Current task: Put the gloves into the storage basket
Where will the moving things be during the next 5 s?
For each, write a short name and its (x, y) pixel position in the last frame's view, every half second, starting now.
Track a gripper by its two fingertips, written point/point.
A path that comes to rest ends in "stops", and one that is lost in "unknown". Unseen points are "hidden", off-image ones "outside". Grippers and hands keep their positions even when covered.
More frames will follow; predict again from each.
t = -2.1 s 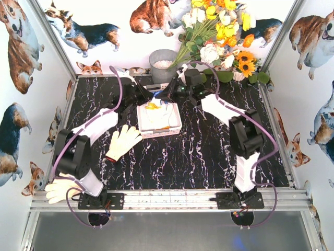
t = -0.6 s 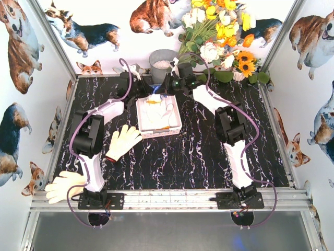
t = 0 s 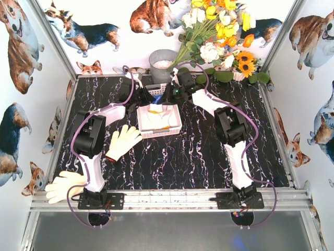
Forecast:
white glove with blue dots: (157, 104) (157, 108) (158, 111) (160, 112) stops
left gripper: (156, 99)/(154, 101) (156, 106)/(154, 108) (157, 111)/(156, 112) (158, 113)/(157, 115) (158, 111)/(156, 113) (158, 107)/(155, 110) (159, 105)/(155, 109) (162, 111)/(158, 113) (161, 115)/(158, 117) (159, 115)/(157, 117) (159, 101)/(154, 107)
right gripper: (157, 102)/(159, 104) (158, 109)/(160, 110) (160, 114)/(161, 116) (162, 117)/(164, 118) (162, 113)/(165, 114) (163, 109)/(167, 110) (164, 106)/(169, 107) (167, 110)/(171, 111) (167, 114)/(170, 114) (165, 116)/(168, 117) (167, 100)/(172, 102)

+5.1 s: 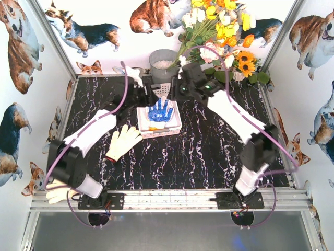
cream glove with red cuff: (123, 143) (123, 143) (123, 143) (125, 146) (134, 156) (138, 157) (142, 158) (169, 156) (172, 157) (169, 158) (169, 158)
left gripper: (159, 99)/(153, 106) (137, 126)/(132, 131) (131, 146)/(121, 149) (136, 153)/(126, 156) (149, 167)/(139, 167) (151, 166)/(142, 166) (152, 165)/(144, 165) (166, 163)/(159, 163) (162, 163)/(156, 163) (163, 161)/(159, 162) (173, 159)/(169, 161)
right gripper: (168, 98)/(173, 100) (193, 117)/(199, 120) (199, 126)/(204, 128) (198, 127)/(204, 130) (199, 127)/(206, 130) (200, 128)/(206, 132) (201, 130)/(207, 134) (201, 130)/(208, 134) (195, 140)/(202, 144) (191, 149)/(198, 152) (195, 150)/(201, 154)

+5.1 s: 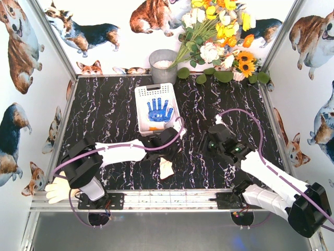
cream glove with red cuff: (169, 158) (181, 158) (172, 162) stops
left gripper: (174, 158)/(170, 161) (179, 149)/(174, 154) (157, 158)/(153, 160) (156, 161)/(153, 162) (160, 163)/(156, 164) (161, 162)/(158, 163) (143, 147)/(136, 153) (91, 143)/(81, 152) (51, 173)/(40, 172) (50, 183)/(39, 184) (51, 181)/(43, 182)
right gripper: (196, 150)/(201, 154) (198, 155)/(204, 159) (193, 159)/(200, 162) (190, 162)/(196, 164) (187, 163)/(192, 165) (185, 162)/(189, 163) (193, 146)/(198, 149) (213, 131)/(220, 135) (216, 131)/(224, 136) (216, 134)/(224, 139) (215, 136)/(223, 140)

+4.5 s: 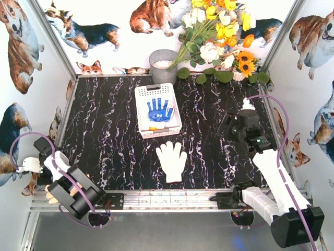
plain cream glove: (66, 186) (66, 183) (68, 177) (85, 150) (122, 136) (160, 121) (170, 121) (176, 123) (176, 128) (175, 133) (160, 141)
left gripper: (50, 183)/(39, 185) (51, 181)/(43, 182) (56, 175)/(51, 176) (87, 141)/(84, 146) (123, 129)/(121, 133) (159, 118)/(158, 120) (170, 119)/(169, 121) (177, 122)/(176, 125) (175, 128)/(174, 130) (171, 129)/(170, 131) (157, 131)/(153, 135)
right gripper: (216, 134)/(224, 139) (215, 135)/(223, 140) (214, 136)/(222, 141) (208, 134)/(216, 139) (194, 132)/(199, 136) (180, 130)/(182, 133) (178, 128)/(180, 131) (179, 127)/(180, 129) (180, 130)/(181, 132) (181, 132)/(183, 134) (181, 137)/(185, 140)

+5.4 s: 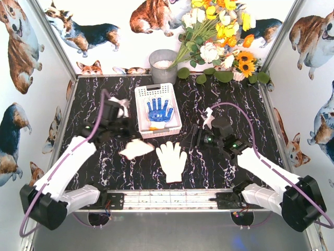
plain cream glove: (137, 149) (131, 161) (145, 168) (153, 169) (155, 168) (156, 167) (155, 167) (155, 167) (155, 167) (161, 166) (171, 165)
left gripper: (139, 133)/(131, 138) (140, 154)/(132, 153) (155, 161)/(148, 161) (170, 163)/(164, 163) (161, 159)/(154, 160) (148, 162)/(141, 164) (150, 165)/(146, 166) (150, 159)/(148, 161) (147, 156)/(144, 158) (147, 153)/(145, 156) (154, 155)/(152, 157)
right gripper: (180, 144)/(187, 148) (179, 142)/(186, 147) (179, 144)/(187, 148) (179, 147)/(186, 151) (174, 158)/(181, 161) (166, 169)/(175, 171) (164, 169)/(172, 170) (162, 169)/(168, 170) (161, 167)/(164, 168) (166, 162)/(168, 164) (177, 157)/(178, 159)

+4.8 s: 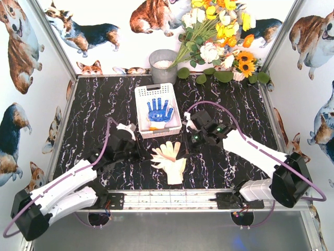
plain cream glove: (171, 165) (172, 165) (171, 163) (172, 163) (172, 162) (172, 161) (173, 160) stops
left gripper: (153, 157)/(151, 159) (156, 151)/(154, 153) (158, 149)/(155, 152) (161, 149)/(156, 152) (167, 146)/(160, 149) (170, 151)/(163, 154) (171, 162)/(165, 164) (171, 173)/(167, 174) (171, 176)/(168, 177) stops
right gripper: (176, 158)/(177, 159) (179, 156)/(181, 157) (178, 153)/(180, 154) (180, 152)/(182, 154) (181, 153)/(183, 154) (181, 157)/(183, 159) (180, 164)/(183, 166) (179, 172)/(182, 173) (178, 174)/(181, 176) stops

